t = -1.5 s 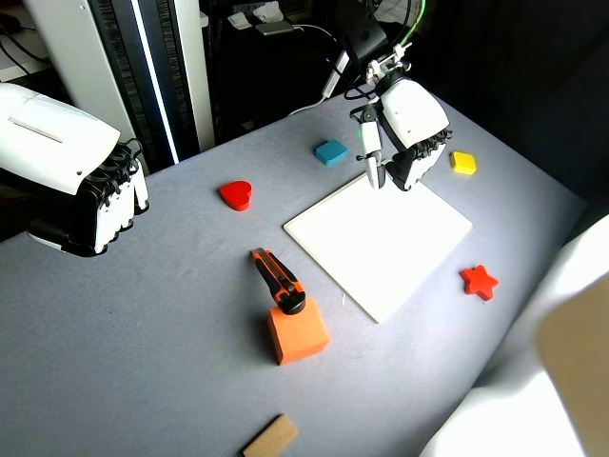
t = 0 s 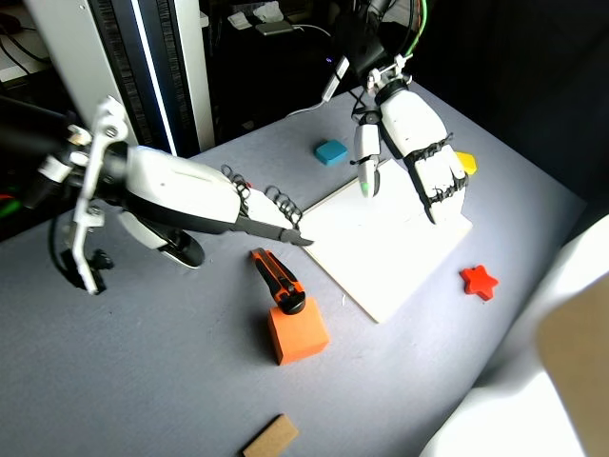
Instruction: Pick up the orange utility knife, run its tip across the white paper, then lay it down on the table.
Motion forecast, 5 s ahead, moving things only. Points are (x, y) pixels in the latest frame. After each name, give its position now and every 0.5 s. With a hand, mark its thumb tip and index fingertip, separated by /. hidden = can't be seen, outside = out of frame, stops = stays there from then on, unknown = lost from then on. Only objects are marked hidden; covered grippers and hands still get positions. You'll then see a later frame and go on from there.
orange and black utility knife: (278, 281) (278, 281) (278, 281) (278, 281) (278, 281) hidden (293, 259) (320, 251) (348, 244) (375, 236) (368, 237)
orange cube: (298, 331) (298, 331) (298, 331) (298, 331) (298, 331) (265, 341) (271, 328) stops
left robot hand: (199, 262)/(298, 227) (216, 275)/(308, 245) (233, 288)/(318, 263) (249, 301)/(328, 282) (265, 297)/(324, 284) (273, 297)/(296, 272) (295, 282)/(324, 255) (333, 274)/(353, 251) (371, 265)/(382, 246) (409, 257)/(411, 242) (403, 253)/(402, 240)
right robot hand: (368, 197)/(434, 224) (366, 198)/(432, 224) (363, 199)/(430, 225) (361, 200)/(428, 226) (363, 200)/(431, 225) (362, 200)/(433, 226) (368, 202)/(437, 225) (390, 206)/(460, 225) (413, 211)/(482, 225) (435, 215)/(505, 226) (432, 214)/(501, 227)

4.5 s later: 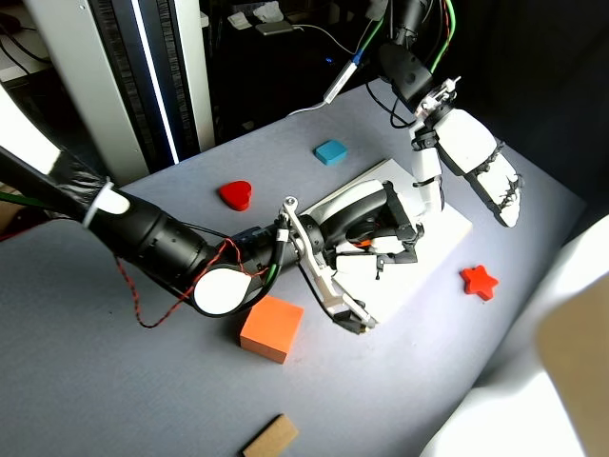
orange and black utility knife: (375, 236) (368, 237) (354, 247) (342, 252) (373, 234) hidden hidden hidden hidden (256, 267) (256, 267)
orange cube: (271, 328) (271, 328) (268, 329) (256, 332) stops
left robot hand: (409, 257)/(411, 242) (403, 253)/(402, 240) (389, 264)/(386, 250) (381, 270)/(377, 255) (403, 255)/(400, 239) (322, 271)/(333, 249) (256, 281)/(281, 256) (249, 271)/(291, 249) (243, 260)/(302, 242) (239, 261)/(287, 242) (240, 271)/(256, 248)
right robot hand: (435, 215)/(505, 226) (432, 214)/(501, 227) (432, 213)/(501, 227) (430, 214)/(500, 228) (421, 215)/(490, 231) (378, 215)/(445, 242) (345, 215)/(409, 251) (346, 214)/(411, 250) (347, 214)/(413, 248) (344, 212)/(403, 246) (338, 209)/(387, 244)

